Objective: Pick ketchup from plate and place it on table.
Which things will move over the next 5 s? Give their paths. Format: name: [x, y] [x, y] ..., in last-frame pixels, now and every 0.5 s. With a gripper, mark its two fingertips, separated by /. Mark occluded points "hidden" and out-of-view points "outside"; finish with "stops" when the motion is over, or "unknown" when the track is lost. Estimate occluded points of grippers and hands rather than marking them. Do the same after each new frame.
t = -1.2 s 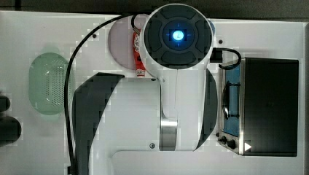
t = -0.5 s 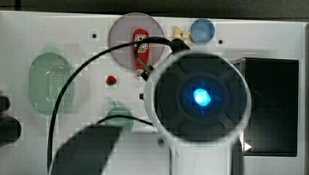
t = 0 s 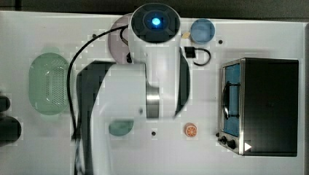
red ketchup bottle: hidden hidden hidden hidden hidden [140, 47] hidden hidden [176, 46] [172, 67] [168, 88]
gripper: [163, 86]/[140, 68] [156, 78]/[134, 69] [158, 62]/[137, 60] [151, 56]/[132, 56] [151, 54]/[133, 53] [149, 49]/[136, 48] [152, 51]/[138, 50] [161, 42]/[143, 37] [189, 62]/[169, 54] [190, 99]/[174, 91] [178, 110]/[165, 102]

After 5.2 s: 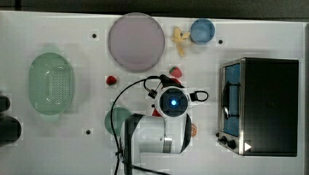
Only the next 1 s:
gripper: [173, 106]/[160, 98] [172, 111]/[155, 100] [174, 103]/[156, 91]

